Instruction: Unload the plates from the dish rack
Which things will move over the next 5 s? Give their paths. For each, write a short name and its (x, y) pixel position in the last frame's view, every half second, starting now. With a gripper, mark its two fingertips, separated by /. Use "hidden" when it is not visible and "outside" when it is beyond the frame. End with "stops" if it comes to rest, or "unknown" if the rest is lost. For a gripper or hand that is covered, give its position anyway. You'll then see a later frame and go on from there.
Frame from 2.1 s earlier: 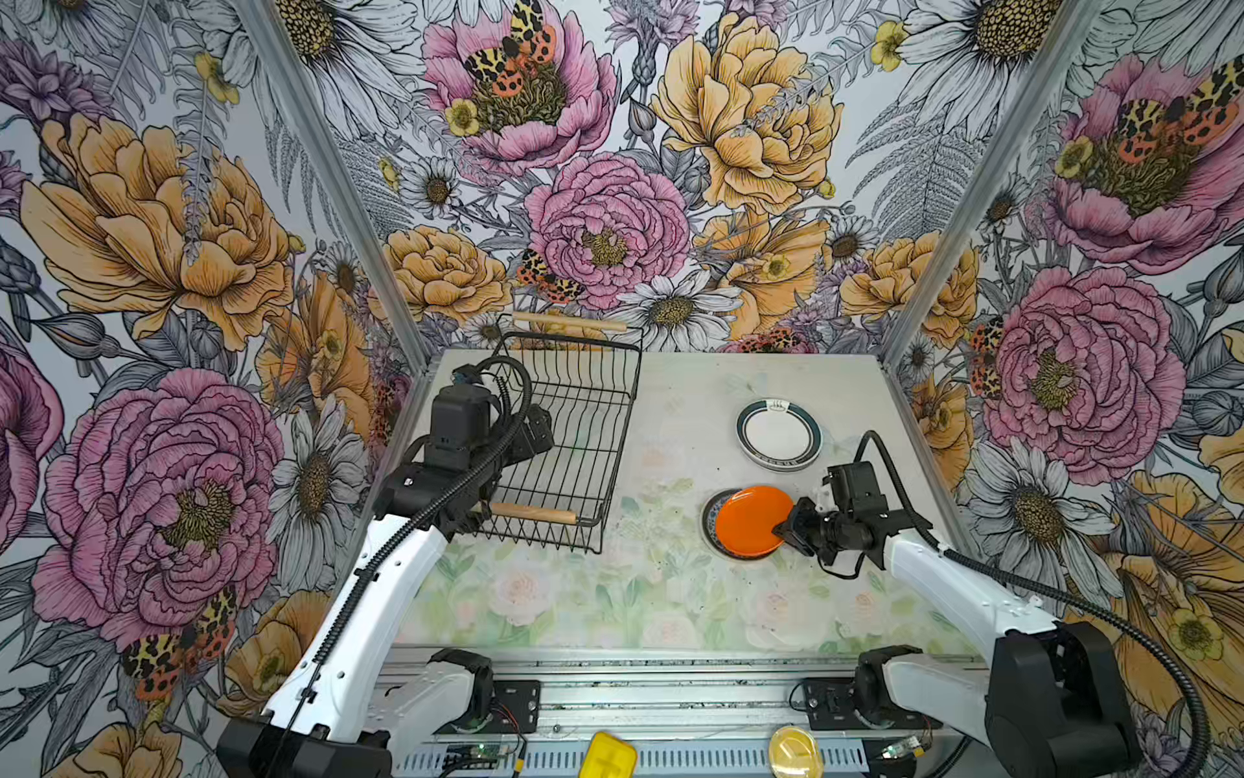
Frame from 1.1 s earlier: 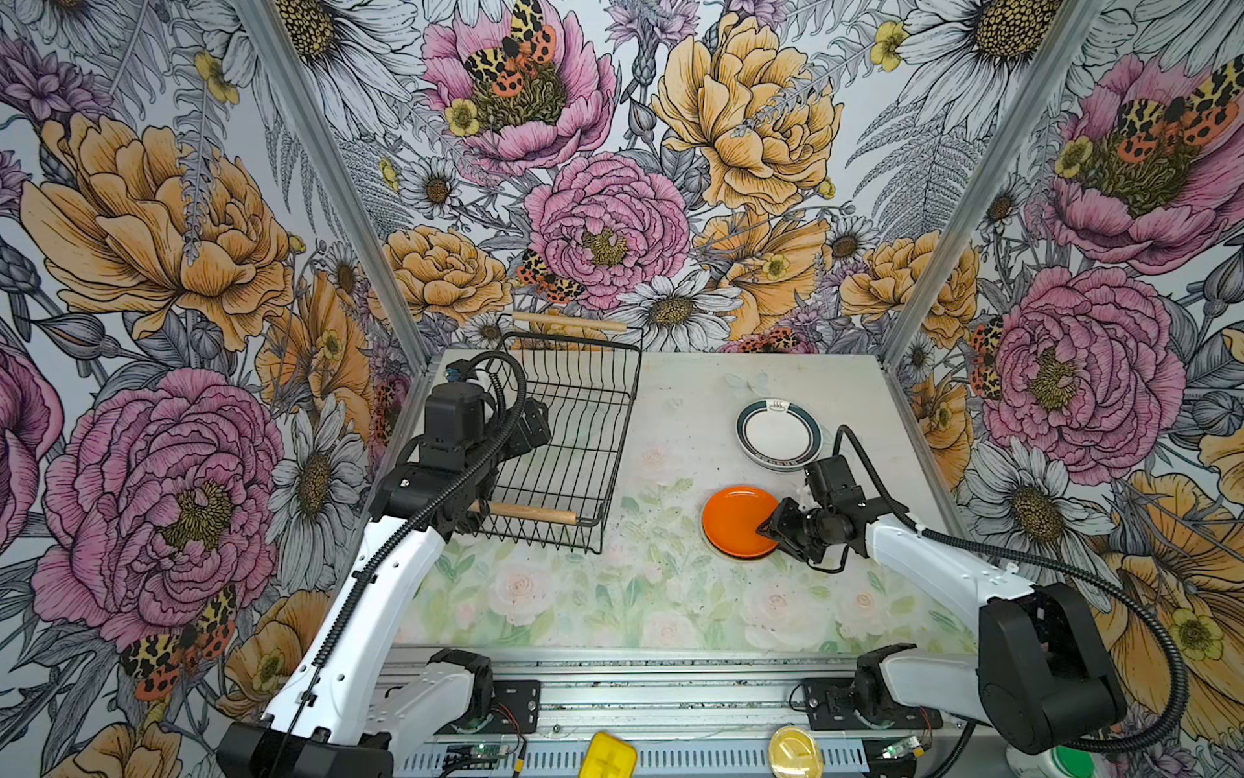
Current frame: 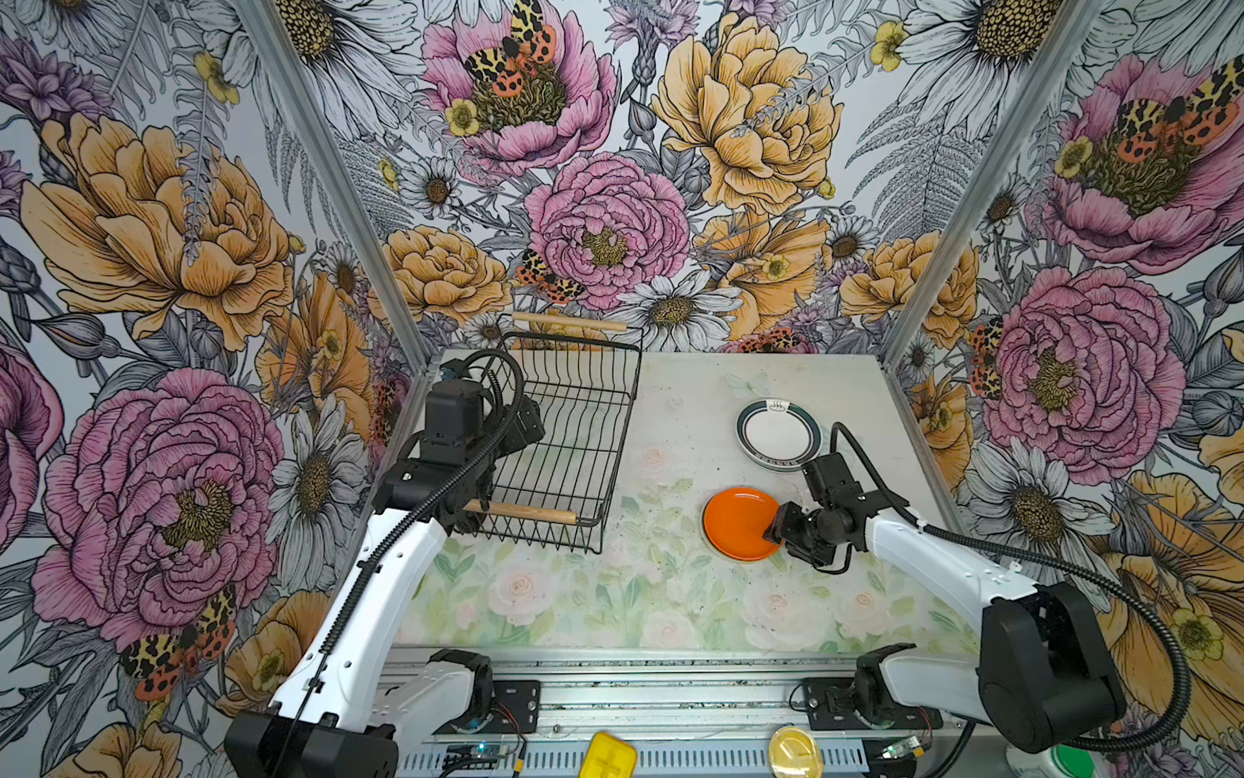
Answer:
robot's left gripper: (486, 427)/(536, 406) (484, 428)/(534, 407) (485, 433)/(536, 414) (476, 437)/(529, 420) (456, 449)/(510, 434) (437, 457)/(489, 451) (447, 462)/(485, 459) (445, 466)/(478, 463) (453, 477)/(480, 474) (457, 481)/(475, 479) (455, 485)/(464, 484)
robot's right gripper: (765, 536)/(789, 550) (755, 525)/(784, 537) (750, 527)/(783, 536) (746, 529)/(785, 534) (735, 503)/(786, 509) (740, 483)/(791, 489) (752, 478)/(802, 485) (753, 477)/(803, 485) stops

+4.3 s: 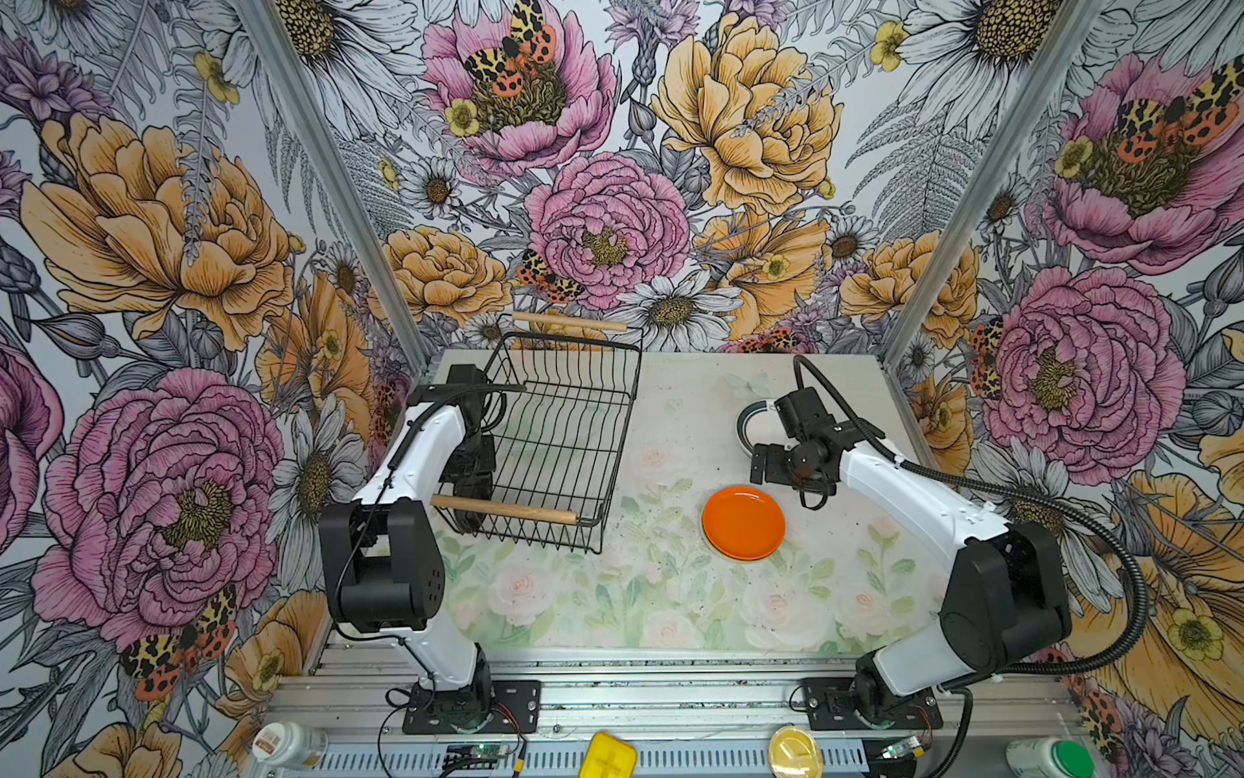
black plate: (470, 494) (470, 493) (469, 493) (468, 484) (468, 445) (500, 385) (579, 384) (640, 389) (693, 391) (746, 393) (750, 396)
robot's left gripper: (455, 480)/(476, 478) (458, 481)/(471, 480) (456, 484)/(463, 484) (459, 483)/(464, 483) (457, 445)/(462, 444) (456, 373)/(461, 373) (569, 375)/(573, 374) (620, 380)/(624, 378) (695, 395)/(698, 393) (730, 403)/(732, 400) (735, 407)/(737, 404)
robot's right gripper: (756, 473)/(806, 481) (758, 471)/(808, 479) (758, 470)/(809, 479) (759, 470)/(810, 479) (760, 469)/(810, 478) (774, 464)/(826, 474) (807, 484)/(860, 500) (808, 495)/(861, 512) (784, 464)/(826, 479) (775, 429)/(801, 450) (776, 416)/(793, 438)

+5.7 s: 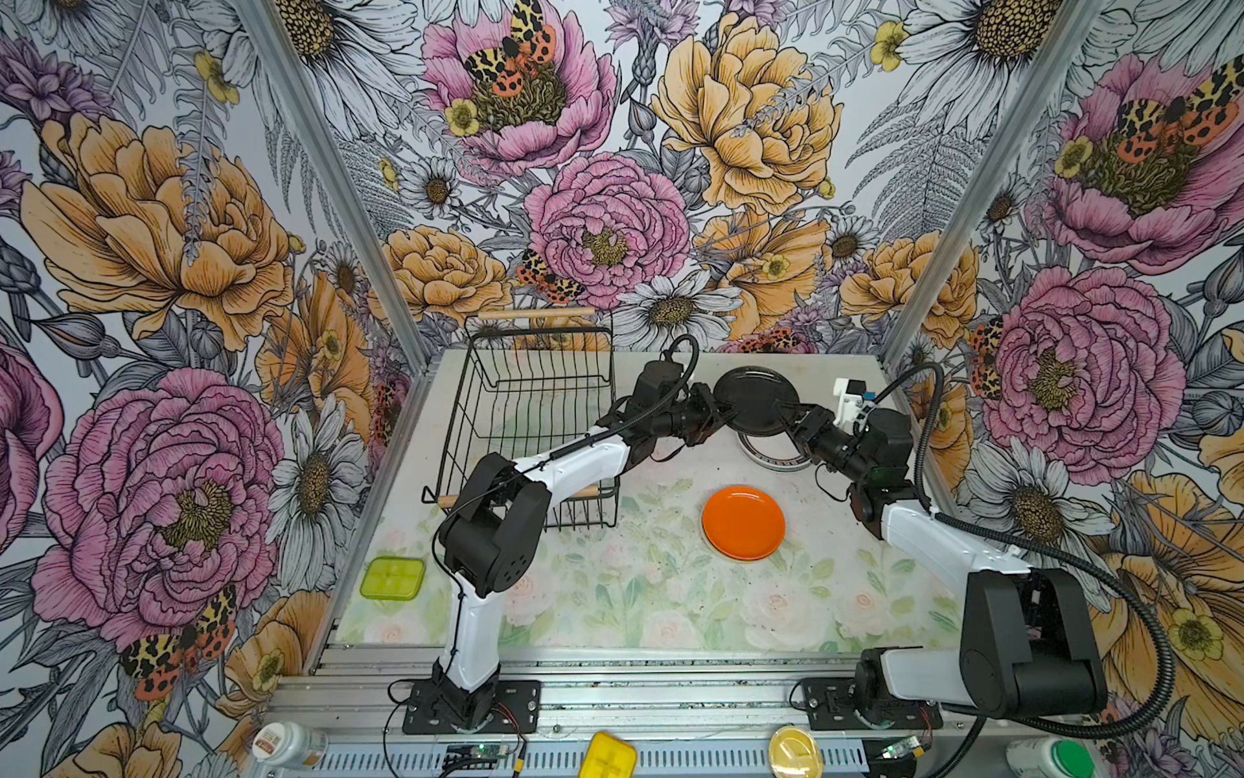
black plate: (756, 401) (763, 393) (764, 387) (773, 368) (801, 340) (841, 402) (821, 480) (791, 513) (770, 522) (755, 523) (744, 523)
robot's left gripper: (738, 410)/(740, 407) (746, 402)/(747, 399) (747, 408)/(757, 395) (737, 416)/(754, 400) (670, 411)/(706, 389) (604, 398)/(650, 383) (535, 395)/(591, 381) (516, 400)/(573, 386) (508, 404)/(566, 389) stops
robot's right gripper: (774, 403)/(778, 413) (781, 402)/(782, 406) (780, 402)/(781, 403) (791, 367)/(792, 368) (828, 345)/(831, 345) (872, 408)/(876, 409) (846, 492)/(849, 494) (815, 520)/(818, 522) (792, 525)/(795, 527) (776, 524)/(780, 528) (767, 525)/(785, 537)

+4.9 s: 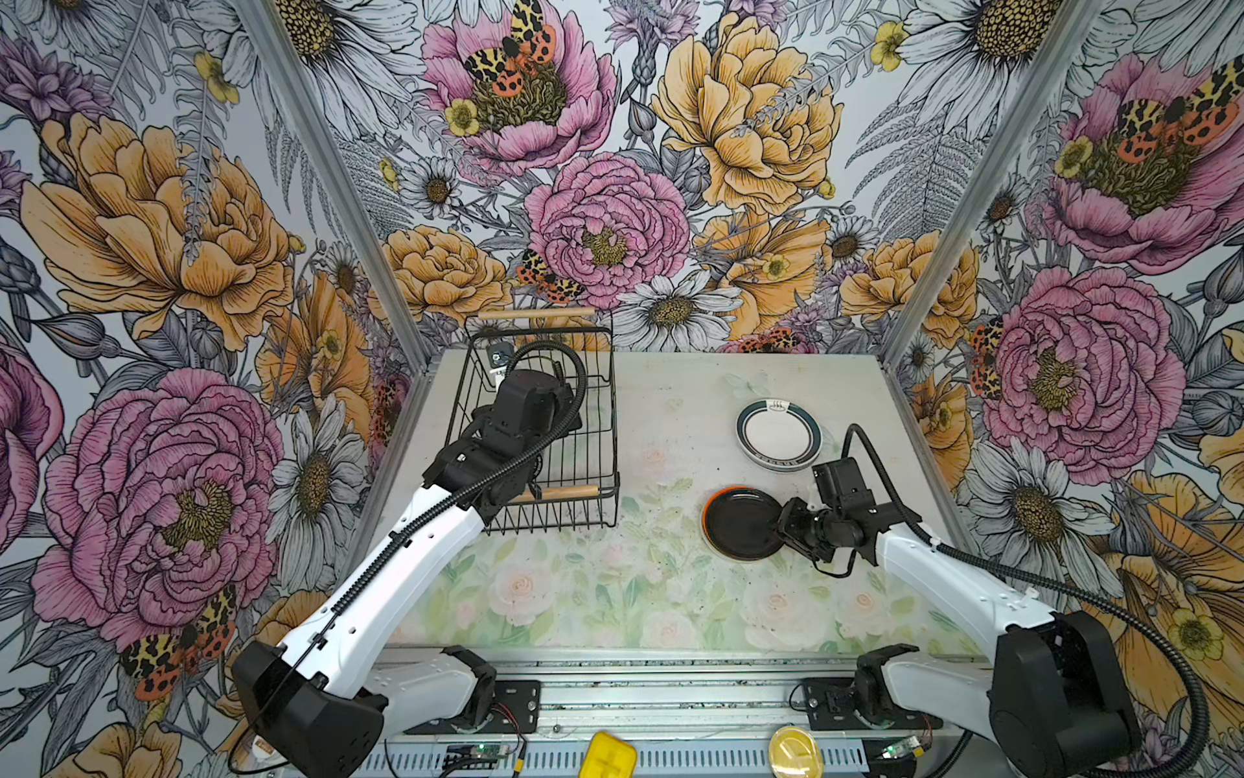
black wire dish rack with wooden handles: (535, 424) (535, 424) (535, 424) (535, 424) (535, 424) (535, 424) (535, 424) (535, 424) (541, 424) (566, 424) (591, 422)
robot's left gripper: (504, 407)/(561, 391) (504, 407)/(560, 391) (495, 410)/(552, 393) (481, 410)/(539, 393) (472, 410)/(530, 393) (429, 398)/(487, 377) (356, 445)/(413, 404) (324, 502)/(372, 459) (376, 502)/(423, 469) (423, 482)/(469, 454) (451, 468)/(500, 453)
robot's right gripper: (767, 527)/(784, 539) (763, 526)/(786, 537) (759, 523)/(788, 533) (753, 522)/(784, 529) (765, 507)/(801, 512) (804, 387)/(865, 399) (829, 395)/(890, 409) (831, 424)/(892, 438) (834, 429)/(894, 444) (852, 435)/(911, 456) (856, 437)/(914, 458)

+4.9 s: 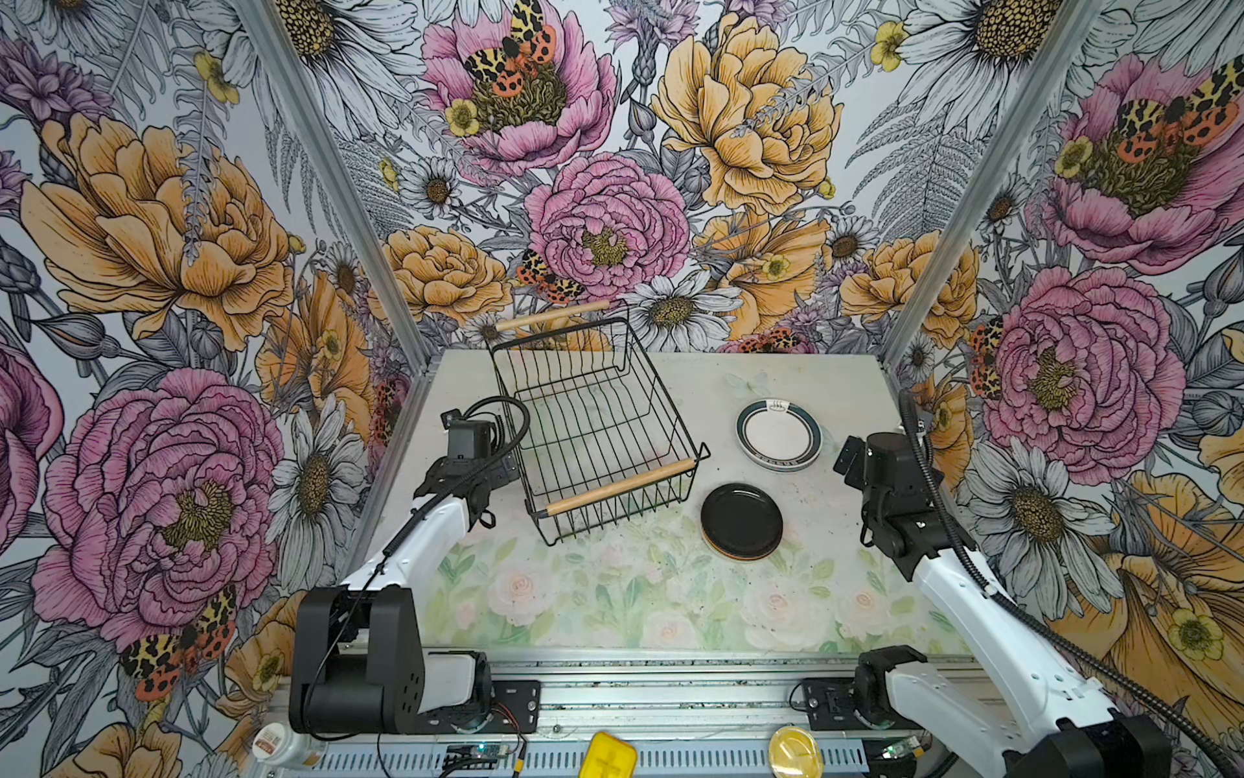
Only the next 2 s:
robot's right gripper: (858, 442)/(916, 465) (849, 448)/(905, 467) (832, 452)/(885, 465) (817, 452)/(868, 460) (812, 451)/(863, 457)

